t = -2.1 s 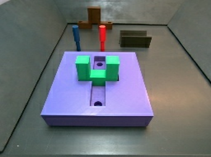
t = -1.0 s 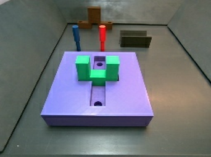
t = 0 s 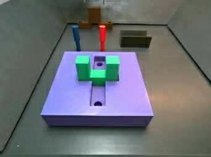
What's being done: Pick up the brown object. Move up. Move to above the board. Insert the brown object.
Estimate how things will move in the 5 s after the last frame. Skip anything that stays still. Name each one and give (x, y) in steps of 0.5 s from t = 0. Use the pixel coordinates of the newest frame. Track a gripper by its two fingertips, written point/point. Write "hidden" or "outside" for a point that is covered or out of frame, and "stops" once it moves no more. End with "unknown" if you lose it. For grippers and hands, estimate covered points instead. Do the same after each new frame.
brown T-shaped block: (95, 20) (95, 20) (95, 20) (95, 20) (94, 19) (94, 18) (94, 18) (94, 14) (94, 2) hidden hidden
gripper: (103, 3)/(85, 2) (102, 7)/(85, 5) (101, 10)/(85, 8) (101, 14)/(85, 13) (97, 14)/(90, 13) (97, 14)/(90, 13) (98, 13)/(90, 13) (98, 9)/(91, 9) outside outside outside

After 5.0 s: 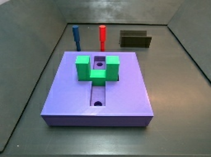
brown T-shaped block: hidden hidden hidden (110, 0) (111, 0) (113, 4) (115, 13) (118, 24) (119, 37) (113, 46) (103, 52)
gripper: outside outside outside outside outside outside outside outside (119, 17)/(118, 10) (114, 34)/(114, 26) (103, 37)/(104, 29)

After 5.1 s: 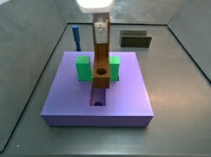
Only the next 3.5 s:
brown T-shaped block: (102, 54) (96, 58) (93, 61) (94, 64) (97, 68) (97, 70) (99, 72) (100, 74)
gripper: (101, 37)/(101, 29) (96, 42)/(97, 34) (92, 44)/(94, 36) (93, 49)/(94, 41) (98, 53)/(99, 45) (97, 57)/(98, 48) (96, 59)/(97, 51) (100, 60)/(101, 52)

